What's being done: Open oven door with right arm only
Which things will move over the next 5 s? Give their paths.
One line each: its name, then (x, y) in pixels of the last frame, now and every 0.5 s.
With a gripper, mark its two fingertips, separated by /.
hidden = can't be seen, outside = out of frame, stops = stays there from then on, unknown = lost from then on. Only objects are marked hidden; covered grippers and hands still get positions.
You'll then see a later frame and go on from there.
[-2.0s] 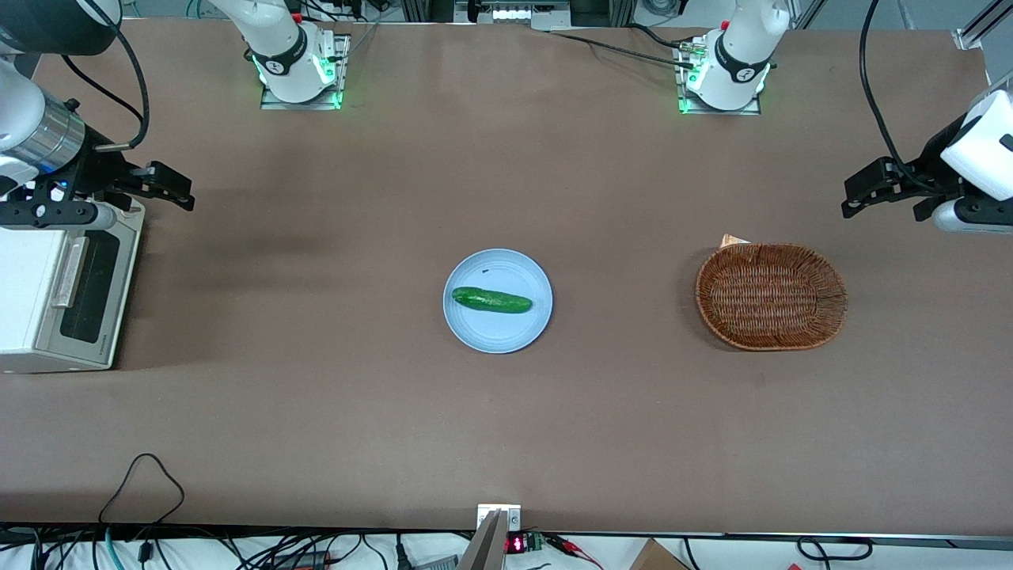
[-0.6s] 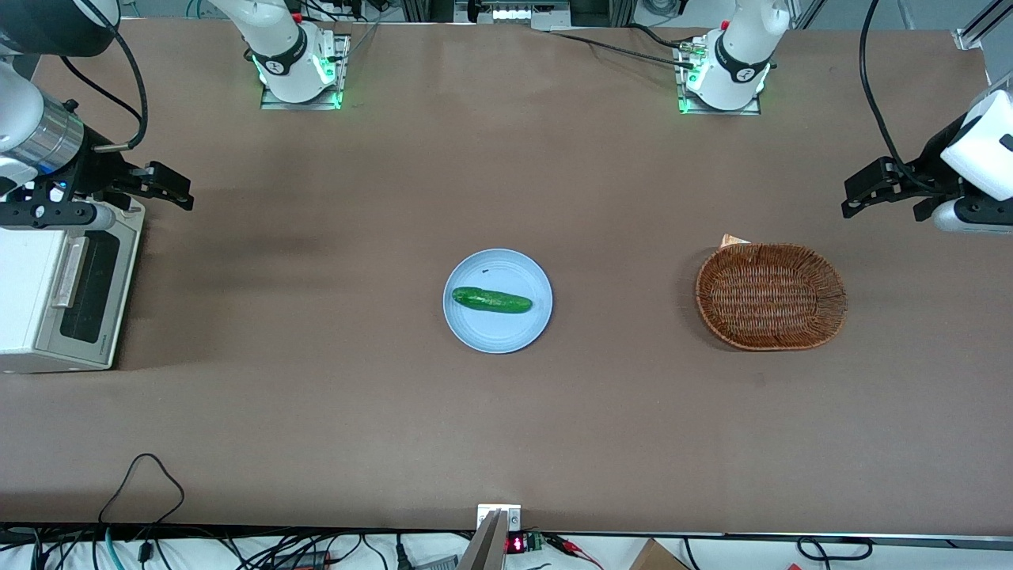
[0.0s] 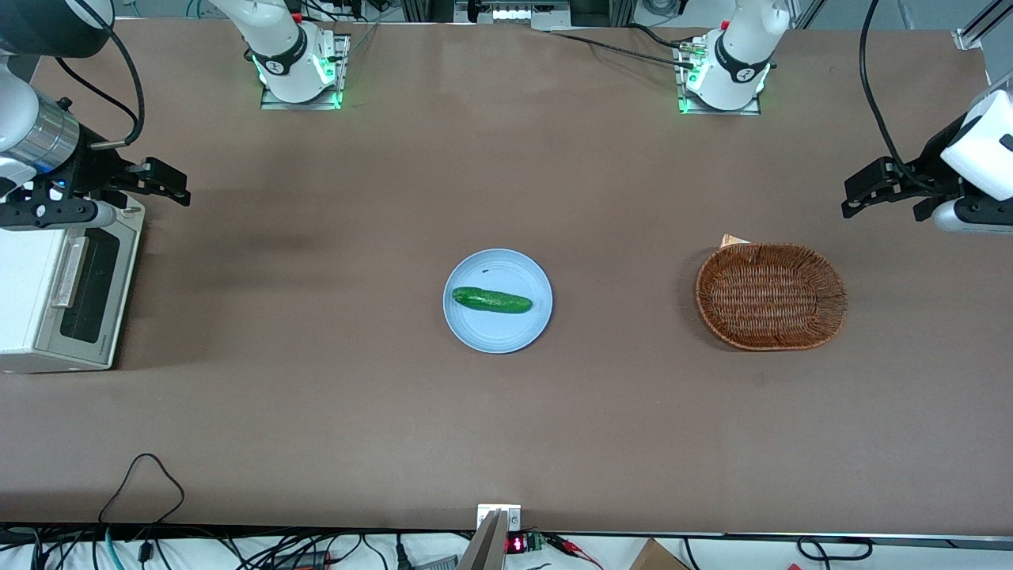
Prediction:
gripper: (128, 203)/(185, 200) (146, 202)/(182, 200) (167, 203)/(167, 203) (146, 192)/(146, 192) (99, 202)/(100, 202) (71, 226)/(72, 226) (57, 255)/(58, 255) (66, 264)/(67, 264) (65, 270)/(66, 270) stops

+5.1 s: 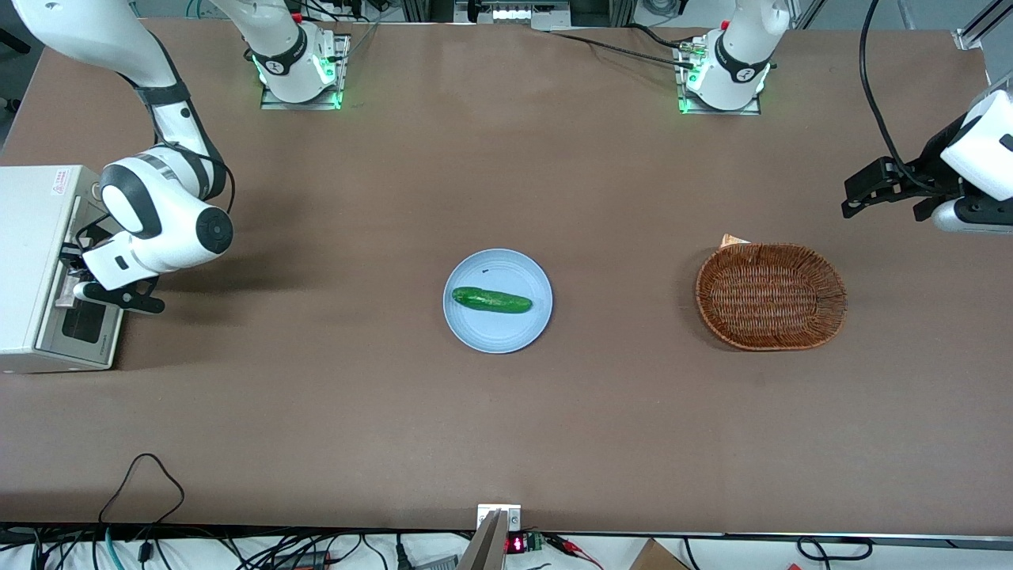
toaster oven door: (89, 288) (107, 288) (132, 290) (146, 293) (150, 294) stops
gripper: (74, 273)/(76, 273) (112, 278)/(113, 278) (161, 288)/(162, 288) (184, 295)/(184, 295) (193, 298)/(194, 298) (198, 300)/(198, 300) (200, 299)/(200, 299) (205, 295)/(205, 295) (220, 296)/(220, 296) (196, 275)/(222, 278) (191, 259)/(242, 270)

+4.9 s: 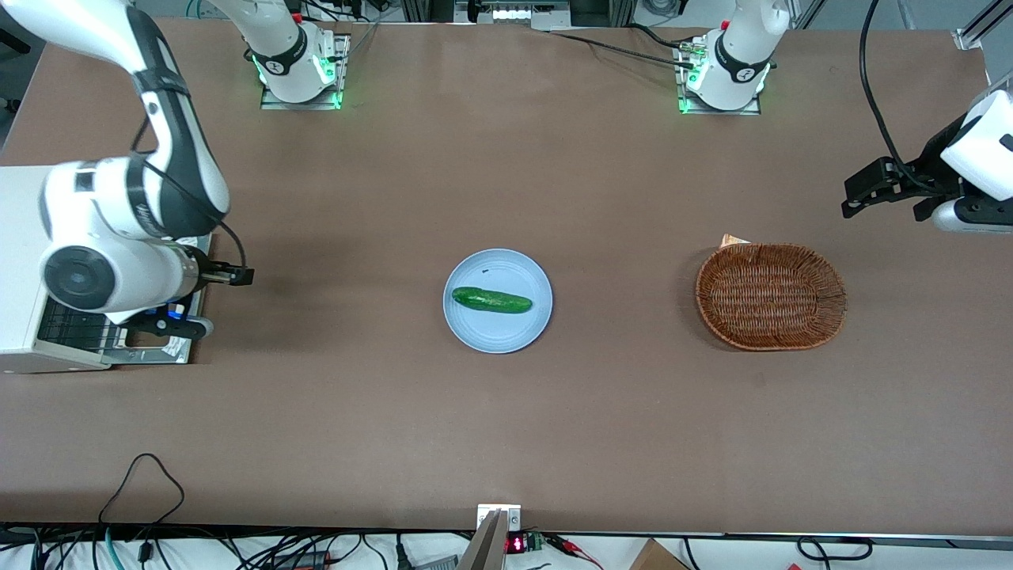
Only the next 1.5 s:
gripper: (192, 262)/(242, 272) (175, 229)/(229, 238) (156, 217)/(210, 224) (171, 215)/(226, 217)

